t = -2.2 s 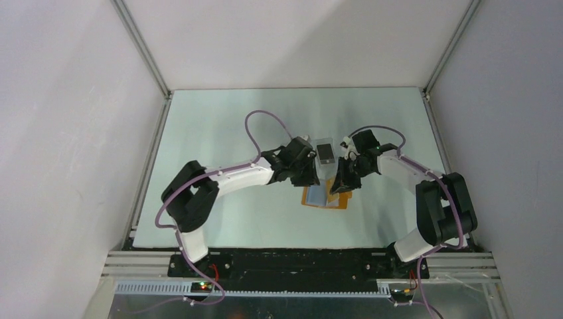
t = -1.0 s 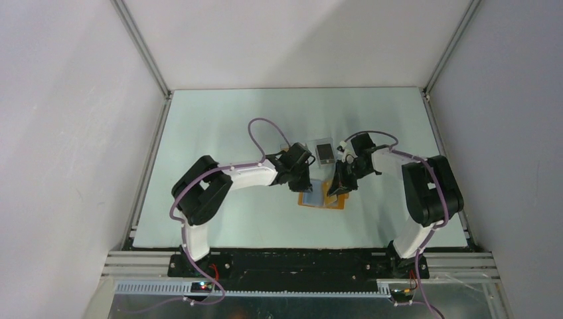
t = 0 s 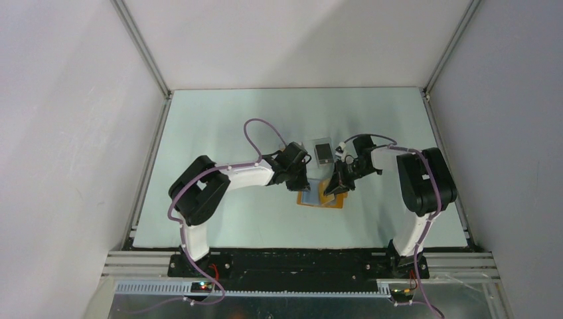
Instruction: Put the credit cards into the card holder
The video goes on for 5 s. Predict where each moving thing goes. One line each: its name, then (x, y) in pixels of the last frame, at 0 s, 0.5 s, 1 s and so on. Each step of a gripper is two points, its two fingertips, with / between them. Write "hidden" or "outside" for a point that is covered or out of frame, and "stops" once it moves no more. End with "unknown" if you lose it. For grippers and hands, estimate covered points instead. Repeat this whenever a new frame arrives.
robot's right gripper: (324, 194)/(324, 194) (324, 194)/(324, 194) (321, 192)/(321, 192) (321, 192)/(321, 192) (320, 193)/(320, 193) (316, 193)/(320, 195) (316, 195)/(324, 197) (316, 197)/(326, 198) (312, 201)/(325, 200) (317, 195)/(331, 196) (312, 195)/(324, 196)

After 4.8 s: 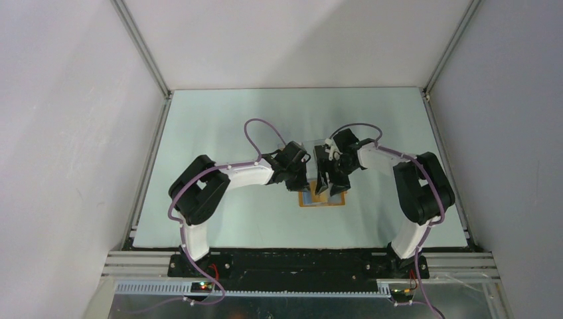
gold credit card: (318, 191) (316, 192) (315, 191) (313, 191) (310, 192) stops
robot's left gripper: (309, 189)/(309, 189) (308, 189)/(308, 189) (288, 189)/(294, 187) (294, 188)/(298, 187) (297, 189)/(297, 189) (297, 189)/(297, 189) (297, 188)/(297, 188) (296, 188)/(296, 188) (294, 191)/(294, 191) stops
robot's right gripper: (316, 193)/(329, 194) (311, 195)/(322, 196) (311, 194)/(322, 195) (309, 193)/(320, 194) (304, 194)/(315, 194) (302, 196)/(314, 196) (300, 199)/(312, 199) (301, 199)/(314, 199) (306, 189)/(319, 187) (316, 179)/(328, 180) (307, 189)/(317, 188)

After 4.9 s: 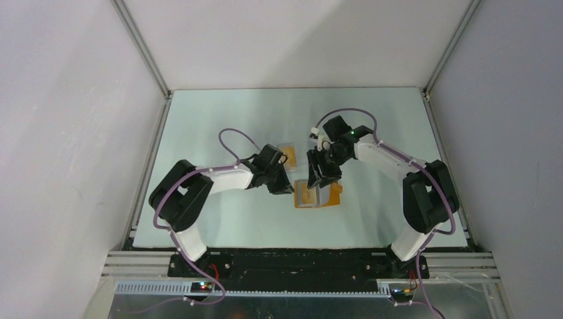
robot's left gripper: (293, 191)/(293, 191) (290, 193)/(297, 190) (296, 194)/(303, 189) (298, 194)/(304, 190) (299, 194)/(304, 191) (300, 189)/(302, 188) (300, 188)/(302, 186) (293, 193)/(299, 190) (285, 191)/(293, 187) (280, 189)/(288, 186) (283, 193)/(290, 191)
robot's right gripper: (309, 187)/(319, 187) (312, 192)/(323, 191) (329, 185)/(343, 184) (336, 192)/(348, 190) (345, 191)/(345, 191) (339, 191)/(339, 191) (325, 182)/(325, 182) (310, 185)/(310, 185) (297, 188)/(301, 188) (298, 170)/(309, 172) (314, 174)/(324, 177)

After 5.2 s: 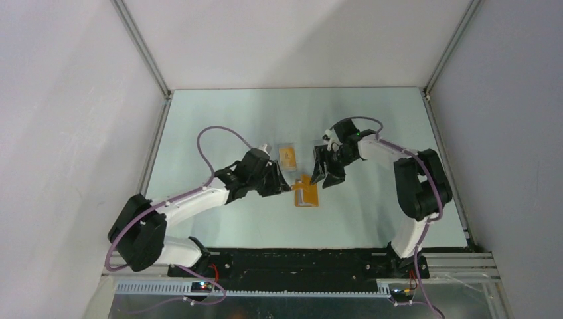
orange card holder: (306, 191) (306, 192) (306, 192) (305, 191) (304, 191) (304, 190) (304, 190) (305, 191) (308, 195) (313, 199) (318, 201)
clear plastic tray with cards: (305, 154) (305, 154) (307, 152) (309, 150) (310, 149) (311, 149) (311, 149) (314, 150) (318, 152) stops
robot's left gripper: (282, 191)/(290, 189) (289, 186)/(297, 184) (305, 192)/(307, 191) (303, 191)/(304, 191) (299, 190)/(304, 189) (287, 183)/(295, 181) (294, 183)/(298, 183) (298, 182)/(298, 182) (301, 188)/(301, 188) (305, 192)/(305, 192) (310, 193)/(310, 193)
robot's right gripper: (311, 184)/(322, 187) (309, 194)/(320, 195) (312, 194)/(318, 195) (310, 186)/(315, 188) (312, 187)/(316, 188) (311, 192)/(315, 192) (312, 192)/(314, 192) (316, 189)/(323, 192) (317, 187)/(323, 191) (322, 184)/(334, 189) (327, 205)/(336, 210)

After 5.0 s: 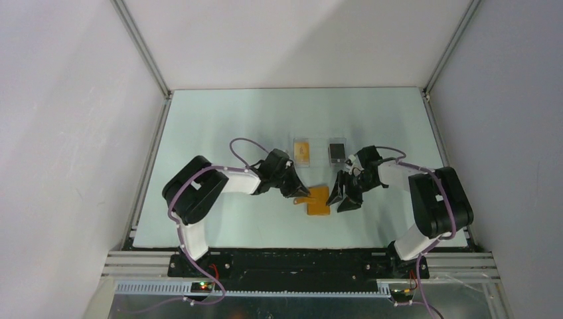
orange card holder: (318, 201) (323, 202) (324, 202) (328, 190) (338, 179) (346, 183) (341, 194) (330, 199) (319, 198) stops
robot's left gripper: (309, 193)/(309, 193) (315, 195)/(315, 195) (316, 195)/(316, 195) (308, 192)/(317, 186) (295, 188)/(307, 183) (284, 189)/(296, 183) (267, 194)/(278, 187) (258, 199)/(268, 192) (258, 202)/(269, 195) (293, 192)/(305, 186) (306, 197)/(316, 195)
robot's right gripper: (327, 204)/(337, 209) (323, 199)/(329, 206) (325, 201)/(328, 204) (328, 189)/(330, 189) (340, 183)/(342, 183) (347, 181)/(350, 180) (342, 190)/(345, 188) (321, 213)/(334, 200) (301, 204)/(319, 197) (340, 186)/(353, 189) (338, 193)/(346, 196)

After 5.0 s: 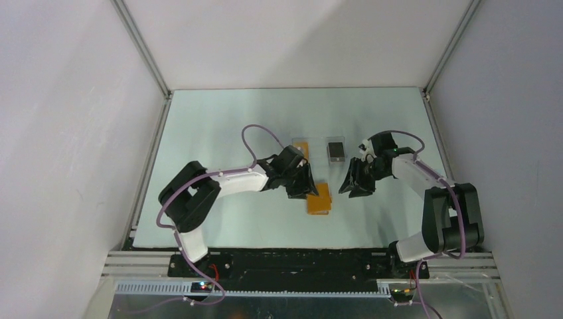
robot's right gripper: (339, 192)/(348, 196) (330, 194)/(338, 196) (330, 196)/(332, 196) (330, 195)/(330, 195) (326, 193)/(326, 193) (321, 199)/(321, 199) (319, 197)/(319, 197) stops

